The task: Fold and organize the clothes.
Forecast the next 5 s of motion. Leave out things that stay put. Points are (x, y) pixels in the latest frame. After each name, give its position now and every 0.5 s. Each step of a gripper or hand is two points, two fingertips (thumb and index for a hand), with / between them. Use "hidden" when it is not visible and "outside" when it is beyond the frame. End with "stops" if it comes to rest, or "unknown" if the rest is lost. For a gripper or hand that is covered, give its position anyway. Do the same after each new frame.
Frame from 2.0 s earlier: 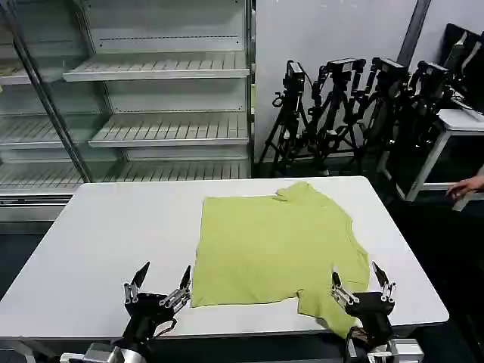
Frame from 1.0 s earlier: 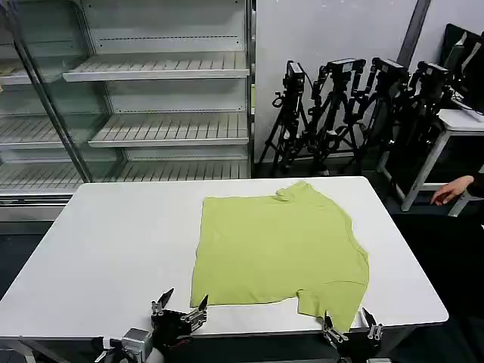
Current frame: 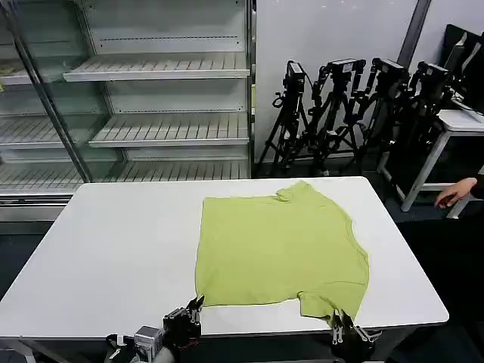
lime green T-shirt: (283, 251) (282, 256) (279, 253) (277, 244) (275, 240) (275, 239) (276, 239) (276, 239) (276, 239) (278, 239) (280, 241)
human hand: (447, 205)/(435, 206) (446, 206)/(434, 207) (445, 208)/(433, 208) (445, 209)/(433, 209) (445, 209)/(433, 210) (445, 210)/(432, 211) (444, 214)/(431, 215) (444, 217)/(431, 218) (445, 212)/(432, 213) stops
robot's left gripper: (201, 300)/(202, 300) (197, 293)/(199, 293) (196, 285)/(198, 285) (199, 274)/(201, 275) (197, 258)/(199, 258) (200, 249)/(201, 249) (199, 250)/(208, 251) (189, 249)/(215, 251) (190, 264)/(216, 265) (206, 268)/(208, 268) (203, 271)/(205, 271)
robot's right gripper: (343, 311)/(343, 311) (351, 300)/(351, 300) (357, 279)/(357, 279) (354, 261)/(354, 261) (341, 245)/(341, 245) (333, 235)/(333, 235) (321, 235)/(328, 233) (314, 236)/(340, 230) (342, 248)/(370, 245) (363, 259)/(370, 259) (364, 262)/(364, 262)

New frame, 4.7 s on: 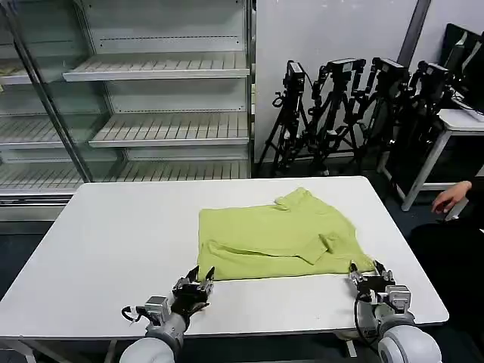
lime green T-shirt: (280, 239) (281, 243) (282, 247) (283, 250) (286, 252) (286, 253) (285, 253) (282, 254) (275, 258) (267, 263) (264, 265)
robot's left gripper: (206, 269)/(208, 269) (203, 273)/(205, 273) (195, 276)/(197, 276) (182, 281)/(188, 281) (179, 275)/(206, 277) (196, 273)/(201, 274) (203, 277)/(204, 277) (200, 280)/(202, 280) (192, 286)/(194, 286) (163, 293)/(193, 296) (145, 267)/(174, 268)
robot's right gripper: (366, 260)/(366, 260) (364, 264)/(364, 264) (361, 273)/(361, 273) (347, 283)/(377, 280) (356, 282)/(388, 280) (356, 280)/(387, 278) (370, 277)/(370, 277) (369, 278)/(369, 278) (366, 275)/(366, 275) (341, 266)/(371, 262) (321, 236)/(348, 231)

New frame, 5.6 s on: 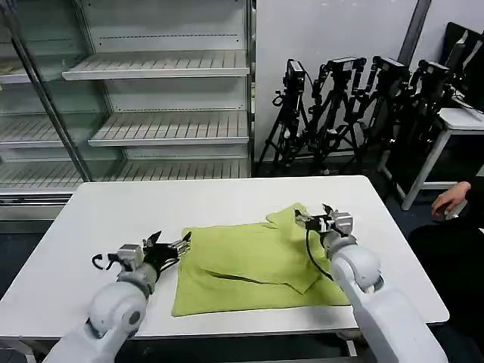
lime green T-shirt: (264, 265) (264, 265) (264, 265) (263, 265) (262, 265) (262, 264) (265, 263) (266, 271) (265, 277) (265, 281) (266, 281)
robot's left gripper: (163, 233)/(188, 234) (179, 224)/(202, 225) (190, 229)/(193, 229) (193, 230)/(194, 230) (194, 231)/(196, 231) (189, 224)/(191, 224) (185, 225)/(187, 225) (181, 235)/(183, 236) (186, 258)/(188, 259) (172, 264)/(199, 270) (172, 269)/(199, 270)
robot's right gripper: (300, 204)/(323, 200) (292, 203)/(313, 200) (289, 206)/(304, 204) (296, 208)/(296, 208) (297, 208)/(297, 208) (302, 197)/(302, 197) (308, 195)/(308, 195) (317, 209)/(317, 209) (328, 237)/(328, 237) (318, 251)/(343, 248) (333, 255)/(360, 253)

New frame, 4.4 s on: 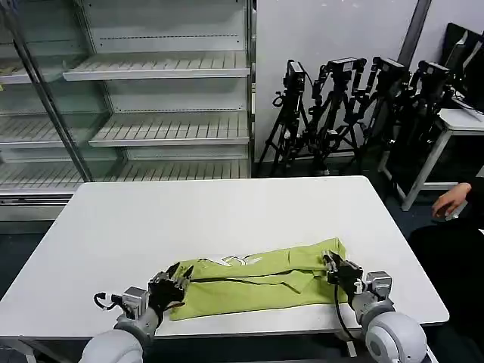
lime green T-shirt: (265, 281) (266, 281) (266, 281) (252, 280) (215, 276) (178, 271) (199, 270) (220, 268) stops
robot's left gripper: (173, 263)/(199, 269) (171, 267)/(198, 270) (188, 274)/(189, 274) (192, 280)/(193, 280) (171, 279)/(172, 278) (106, 255)/(107, 254) (142, 241)/(142, 240) (208, 236)/(209, 235) (233, 247)/(250, 235) (217, 246)/(235, 235) (173, 262)/(193, 252)
robot's right gripper: (317, 250)/(342, 247) (330, 254)/(357, 252) (342, 258)/(370, 257) (346, 257)/(375, 256) (351, 254)/(381, 254) (352, 254)/(382, 254) (356, 254)/(387, 254) (356, 253)/(385, 253) (356, 253)/(385, 253) (350, 250)/(380, 249) (347, 249)/(376, 249)

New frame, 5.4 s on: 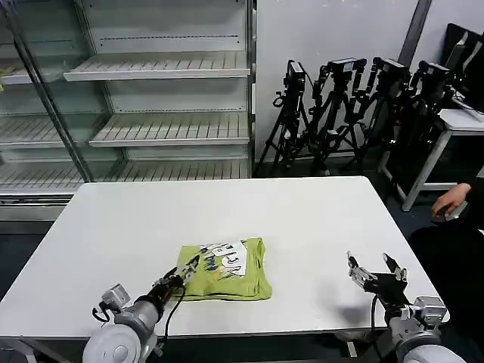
lime green T-shirt: (223, 270) (227, 270) (231, 270) (222, 269) (121, 255) (98, 256) (159, 259) (209, 256) (230, 253) stops
human hand: (445, 216)/(432, 217) (445, 216)/(432, 217) (445, 216)/(433, 217) (445, 216)/(432, 217) (445, 219)/(432, 221) (445, 222)/(432, 225) (446, 224)/(432, 228) (447, 224)/(433, 228) (446, 223)/(432, 226) (445, 219)/(432, 222) (446, 216)/(433, 217)
robot's left gripper: (177, 267)/(196, 257) (196, 261)/(203, 257) (199, 259)/(201, 258) (195, 255)/(196, 254) (121, 242)/(123, 240) (86, 222)/(89, 222) (185, 254)/(187, 256) (242, 248)/(244, 249) (259, 226)/(285, 235) (227, 214)/(253, 219) (156, 247)/(180, 242)
robot's right gripper: (353, 249)/(383, 249) (358, 244)/(389, 246) (360, 242)/(391, 244) (360, 241)/(391, 243) (354, 235)/(384, 237) (353, 234)/(383, 236) (357, 239)/(388, 240) (359, 241)/(391, 242) (357, 240)/(389, 240) (353, 237)/(385, 237) (349, 236)/(380, 236)

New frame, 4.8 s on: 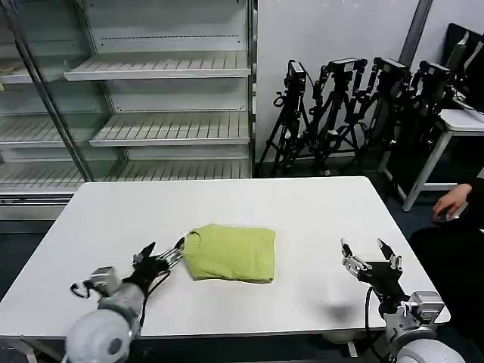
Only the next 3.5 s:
robot's left gripper: (172, 231)/(198, 230) (163, 258)/(185, 251) (181, 257)/(200, 250) (196, 248)/(214, 241) (193, 238)/(210, 231) (168, 235)/(192, 232) (132, 225)/(164, 225) (123, 235)/(159, 235)
robot's right gripper: (349, 235)/(380, 235) (351, 237)/(382, 237) (356, 238)/(388, 238) (359, 239)/(391, 239) (359, 239)/(391, 240) (358, 237)/(391, 237) (346, 237)/(379, 235) (332, 242)/(365, 238)

